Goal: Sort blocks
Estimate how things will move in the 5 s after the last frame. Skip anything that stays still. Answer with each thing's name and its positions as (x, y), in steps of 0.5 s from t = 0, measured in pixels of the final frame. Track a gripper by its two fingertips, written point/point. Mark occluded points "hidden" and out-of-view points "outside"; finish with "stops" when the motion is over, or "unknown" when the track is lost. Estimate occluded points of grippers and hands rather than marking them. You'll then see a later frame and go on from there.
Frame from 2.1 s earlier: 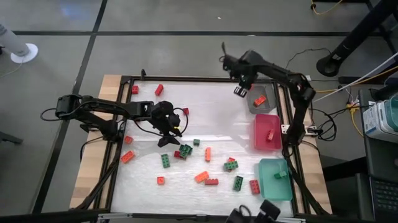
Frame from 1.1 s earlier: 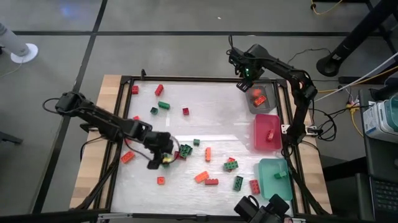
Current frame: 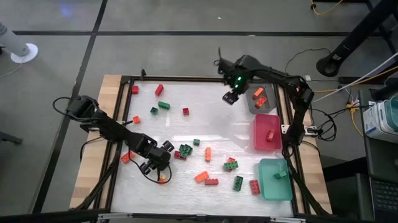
robot's left gripper: (168, 159)/(163, 164) (167, 162)/(164, 166) (183, 162)/(181, 168) (187, 161)/(183, 167) (186, 162)/(183, 168) (187, 158)/(183, 166) (166, 152)/(165, 161) (146, 150)/(149, 157) (143, 153)/(146, 160) (129, 150)/(135, 156) (127, 151)/(133, 157)
robot's right gripper: (232, 103)/(237, 97) (212, 138)/(212, 127) (196, 170)/(195, 159) (187, 169)/(184, 158) (182, 170)/(179, 161) (183, 168)/(181, 163) (207, 160)/(206, 155) (247, 167)/(247, 162) (267, 175)/(267, 170) (269, 177)/(270, 170) (269, 178)/(270, 169)

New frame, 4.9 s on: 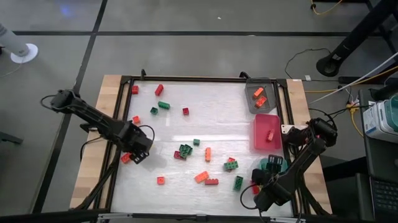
orange brick: (127, 157) (128, 157) (141, 161) (154, 165) (180, 160) (209, 139) (218, 131) stops
robot's left gripper: (128, 150)/(134, 157) (127, 150)/(132, 157) (131, 155)/(135, 160) (146, 162)/(148, 166) (188, 157)/(189, 161) (216, 132)/(216, 134) (218, 124)/(218, 127) stops
robot's right gripper: (269, 177)/(270, 169) (267, 180)/(268, 171) (266, 182)/(267, 173) (249, 184)/(250, 175) (235, 182)/(237, 173) (226, 161)/(232, 154) (219, 144)/(226, 138) (218, 143)/(225, 137) (217, 142)/(225, 136) (215, 135)/(223, 129) (218, 133)/(222, 130)

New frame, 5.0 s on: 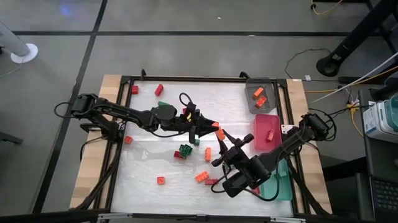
orange brick: (219, 131) (221, 120) (252, 91) (268, 76) (260, 83) (252, 90) stops
robot's left gripper: (218, 125)/(218, 129) (212, 107)/(212, 114) (196, 110)/(197, 118) (191, 121)/(192, 129) (187, 123)/(188, 131) (178, 128)/(181, 136) (178, 134)/(180, 142) stops
robot's right gripper: (218, 133)/(222, 130) (222, 121)/(226, 118) (257, 87)/(261, 84) (259, 82)/(263, 81) (258, 89)/(262, 88) (256, 91)/(262, 89) (242, 106)/(246, 104) (239, 141)/(240, 137) (237, 162)/(239, 155) (235, 168)/(233, 156) (236, 171)/(233, 159)

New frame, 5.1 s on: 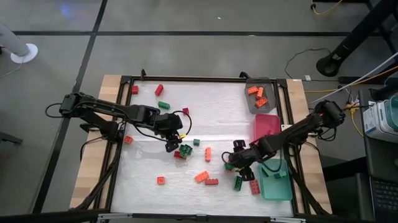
green brick: (185, 149) (185, 149) (185, 149) (185, 149) (185, 149) hidden hidden hidden (192, 144) (192, 144) hidden
robot's left gripper: (178, 134)/(180, 141) (178, 134)/(180, 141) (178, 134)/(180, 141) (178, 134)/(180, 141) (179, 134)/(182, 142) (179, 142)/(182, 150) (180, 145)/(184, 152) (182, 148)/(186, 155) (183, 150)/(185, 153) (195, 160)/(196, 163) (198, 166)/(198, 169)
robot's right gripper: (235, 171)/(232, 159) (234, 170)/(232, 160) (234, 167)/(233, 162) (243, 167)/(242, 161) (268, 180)/(268, 173) (275, 187)/(276, 178) (271, 188)/(272, 179) (267, 189)/(269, 180) (263, 188)/(265, 179) (233, 174)/(234, 165) (210, 172)/(207, 163)

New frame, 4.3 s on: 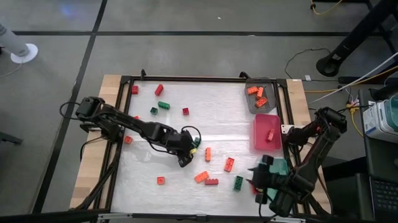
green brick: hidden hidden hidden (200, 167) (200, 167) (199, 168) (199, 170) (199, 171) (200, 171) (205, 172) (217, 173)
robot's left gripper: (188, 151)/(190, 154) (199, 165)/(199, 168) (198, 167)/(198, 170) (197, 168)/(197, 171) (197, 168)/(197, 171) (197, 168)/(197, 172) (196, 170)/(196, 173) (196, 170)/(196, 174) (197, 168)/(196, 171) (198, 166)/(197, 171) (190, 160)/(190, 166)
robot's right gripper: (245, 179)/(247, 170) (216, 172)/(215, 163) (204, 171)/(201, 163) (202, 170)/(199, 164) (200, 168)/(200, 167) (202, 171)/(199, 165) (203, 172)/(199, 164) (203, 173)/(201, 169) (205, 174)/(202, 170) (206, 175)/(204, 171) (218, 175)/(216, 171)

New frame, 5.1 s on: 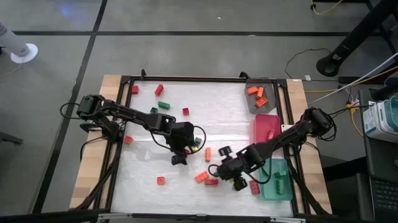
green brick: (220, 173) hidden hidden hidden hidden hidden hidden hidden hidden (267, 190) (267, 190)
red brick: (183, 152) (183, 152) (183, 152) (182, 152) (182, 152) (183, 152) (193, 157) (205, 163) (208, 162) (210, 161) (228, 151)
robot's left gripper: (186, 158)/(186, 164) (186, 154)/(185, 161) (187, 151)/(186, 158) (183, 148)/(180, 156) (181, 145)/(179, 153) (182, 148)/(179, 154) (186, 158)/(184, 162) (204, 164)/(202, 168) (208, 165)/(206, 169) (209, 164)/(205, 169) (203, 158)/(199, 166)
robot's right gripper: (225, 174)/(224, 170) (263, 175)/(263, 170) (275, 179)/(275, 173) (276, 181)/(278, 171) (277, 182)/(279, 173) (263, 175)/(265, 166) (240, 160)/(242, 151) (224, 174)/(224, 165) (213, 169)/(212, 159) (210, 165)/(210, 161) (229, 153)/(229, 149)

